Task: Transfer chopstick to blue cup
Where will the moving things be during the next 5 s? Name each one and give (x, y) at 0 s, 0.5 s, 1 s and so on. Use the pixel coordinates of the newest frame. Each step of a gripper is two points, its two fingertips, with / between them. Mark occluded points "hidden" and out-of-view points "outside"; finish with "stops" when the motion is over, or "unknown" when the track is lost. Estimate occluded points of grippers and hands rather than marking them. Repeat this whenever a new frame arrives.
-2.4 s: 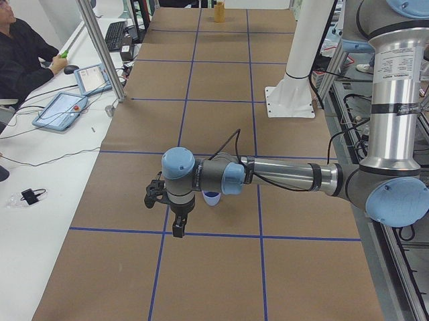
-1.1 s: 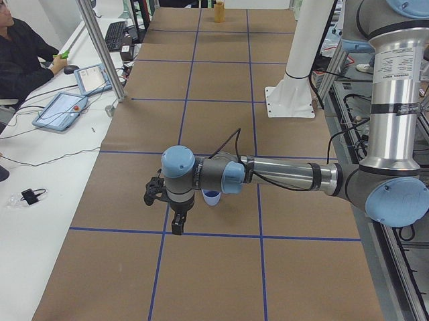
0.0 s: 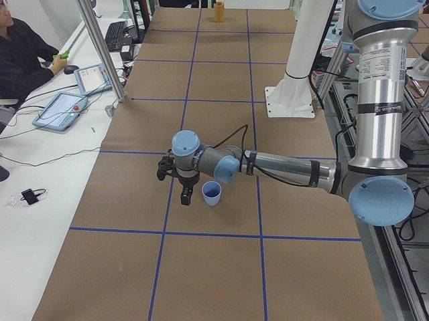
blue cup: (212, 194) (212, 194) (212, 194) (211, 189) (209, 180) (207, 171) (200, 131) (195, 93) (198, 86) (197, 89) (197, 91)
robot's left gripper: (186, 202)/(191, 182) (199, 206)/(204, 187) (203, 208)/(209, 189) (208, 209)/(213, 190) (212, 203)/(213, 196) (209, 185)/(209, 184) (191, 131)/(191, 130) (199, 94)/(199, 93) (201, 89)/(201, 89) (200, 90)/(200, 90) (202, 94)/(202, 94)

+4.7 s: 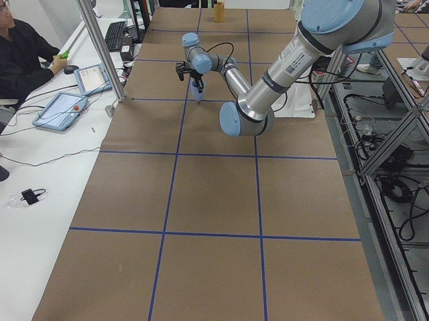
robot's left gripper: (201, 93)/(201, 92) (202, 94)/(202, 93) (203, 94)/(201, 90) (198, 91)/(194, 79) stops
robot's right gripper: (217, 2)/outside (216, 2)/outside (215, 2)/outside (214, 0)/outside outside outside outside stops

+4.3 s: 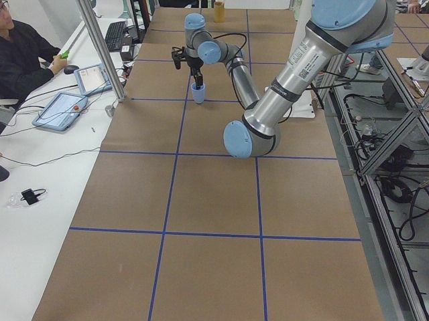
robot's left gripper: (198, 89)/(194, 77) (198, 90)/(194, 78) (199, 91)/(194, 78) (199, 92)/(194, 79) (199, 92)/(194, 80) (199, 93)/(195, 81) (200, 96)/(196, 84) (193, 102)/(191, 89) (186, 105)/(185, 91) (170, 123)/(172, 109) (148, 164)/(155, 146)
robot's right gripper: outside outside outside outside outside outside outside outside outside (185, 4)/(186, 4) (192, 27)/(193, 26)

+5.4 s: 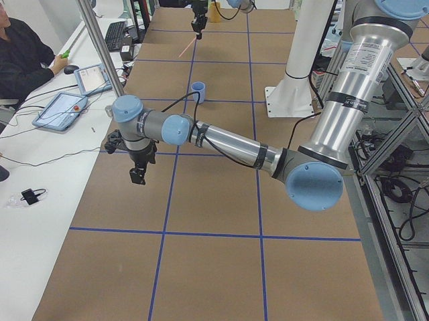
pink chopstick: (189, 45) (195, 57) (201, 68) (203, 76) (203, 80) (202, 83) stops
robot's left gripper: (143, 186)/(153, 166) (147, 193)/(156, 174) (148, 194)/(157, 175) (148, 194)/(157, 175) (148, 194)/(157, 175) (148, 194)/(157, 175) (148, 194)/(157, 175) (148, 194)/(157, 174) (148, 197)/(158, 177) (152, 206)/(162, 186) (156, 213)/(166, 193)
robot's right gripper: (200, 41)/(201, 40) (211, 54)/(211, 53) (213, 65)/(213, 64) (215, 69)/(215, 68) (215, 72)/(215, 71) (211, 76)/(212, 76) (208, 77)/(210, 75) (199, 61)/(204, 55) (193, 37)/(197, 32) (200, 18)/(201, 12) (207, 5)/outside

